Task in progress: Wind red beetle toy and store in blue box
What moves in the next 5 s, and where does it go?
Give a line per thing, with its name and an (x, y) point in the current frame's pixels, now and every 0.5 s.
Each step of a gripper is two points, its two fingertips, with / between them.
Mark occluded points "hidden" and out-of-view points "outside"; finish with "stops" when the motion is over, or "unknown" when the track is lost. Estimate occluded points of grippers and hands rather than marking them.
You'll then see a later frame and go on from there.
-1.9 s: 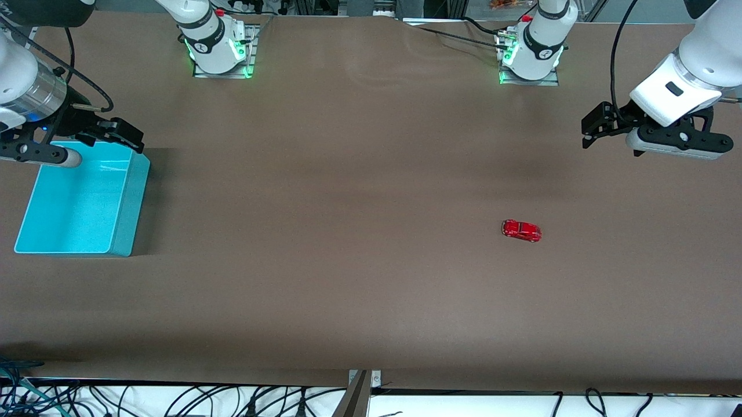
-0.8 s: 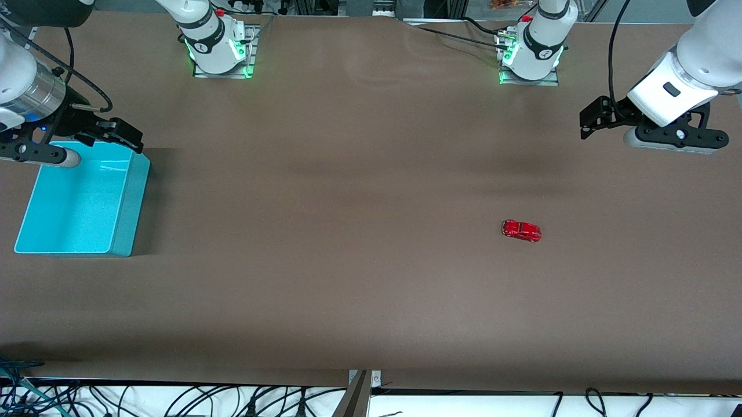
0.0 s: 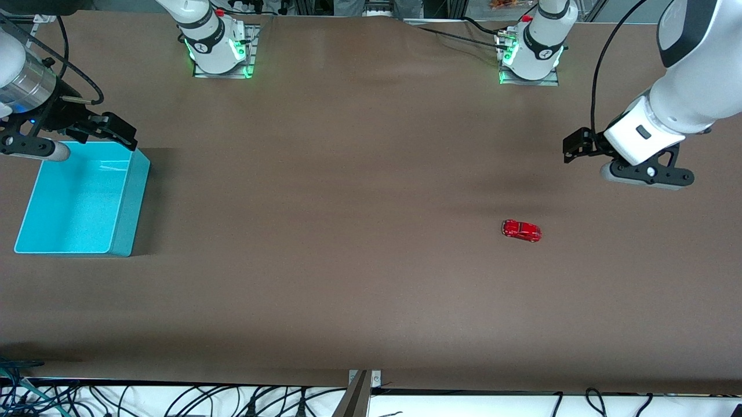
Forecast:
red beetle toy car: (522, 231) (522, 231) (522, 231) (522, 231) (522, 231) (522, 231) (522, 231) (526, 232) (550, 234) (569, 234) (576, 234)
robot's left gripper: (565, 159)/(609, 167) (550, 176)/(586, 198) (540, 185)/(561, 216) (524, 209)/(528, 241) (518, 210)/(514, 239) (522, 218)/(516, 246) (524, 222)/(520, 242) (529, 226)/(528, 240) (552, 228)/(552, 242) (571, 228)/(573, 242) (578, 228)/(580, 242)

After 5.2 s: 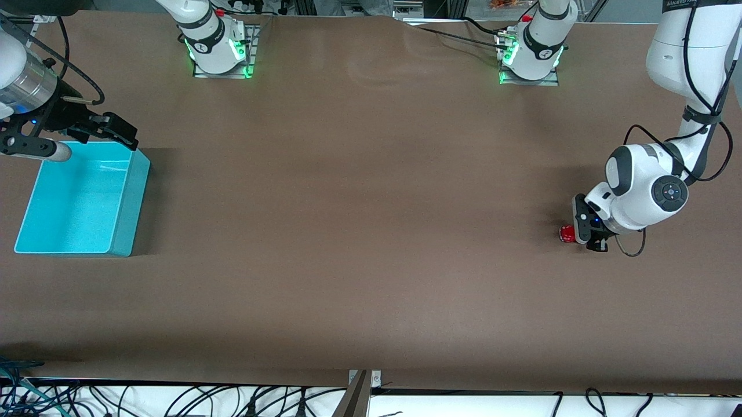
red beetle toy car: (579, 234) (579, 234) (556, 234) (435, 237) (265, 244) (173, 250) (155, 253) stops
robot's left gripper: (579, 228)/(580, 242) (579, 226)/(581, 242) (580, 220)/(583, 249) (581, 221)/(584, 250) (591, 236)/(596, 265) (590, 243)/(606, 275) (592, 235)/(622, 263) (591, 213)/(627, 234) (597, 177)/(639, 191) (612, 148)/(655, 160) (617, 149)/(661, 161)
robot's right gripper: (89, 140)/(133, 146) (89, 140)/(133, 146) (89, 140)/(133, 146) (89, 140)/(134, 146) (89, 140)/(134, 146) (89, 140)/(134, 146) (89, 140)/(134, 147) (90, 170)/(131, 175) (95, 199)/(132, 189) (111, 225)/(135, 201) (125, 247)/(139, 217)

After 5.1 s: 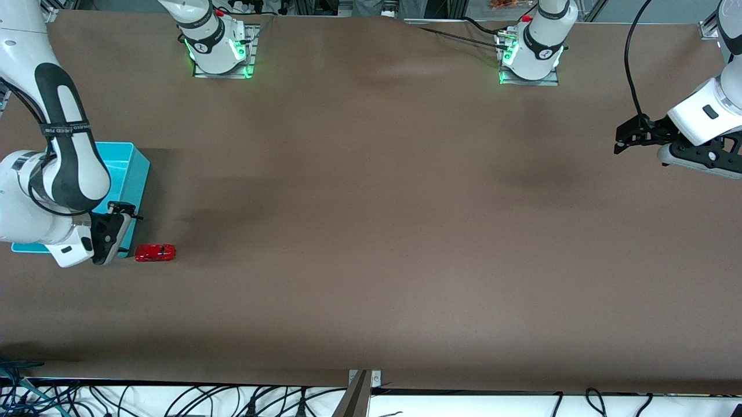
red beetle toy car: (155, 253) (155, 253) (155, 253) (155, 254) (151, 255) (130, 240) (94, 210) (79, 183) (92, 167) (102, 163) (111, 162)
robot's left gripper: (617, 149)/(661, 161) (623, 150)/(668, 162) (634, 155)/(680, 166) (636, 159)/(683, 170) (637, 159)/(684, 170) (637, 159)/(684, 170) (638, 160)/(685, 171) (637, 167)/(684, 179) stops
robot's right gripper: (126, 250)/(139, 220) (138, 265)/(146, 233) (148, 269)/(152, 239) (155, 262)/(157, 248) (152, 263)/(153, 248) (127, 249)/(127, 232) (88, 214)/(87, 196) (79, 187)/(78, 171) (96, 172)/(96, 157) (106, 167)/(105, 153) (110, 174)/(108, 150)

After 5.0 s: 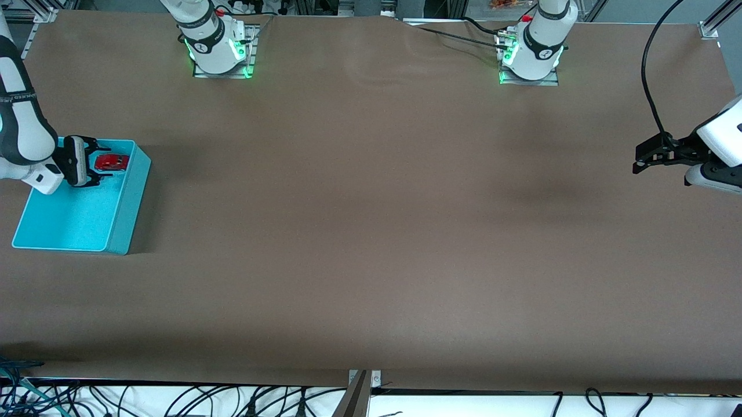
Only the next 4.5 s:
robot's right gripper: (110, 174)/(108, 150) (96, 192)/(91, 161) (61, 200)/(66, 163) (51, 168)/(81, 135) (59, 132)/(107, 119) (83, 120)/(133, 120) (58, 116)/(105, 122) stops

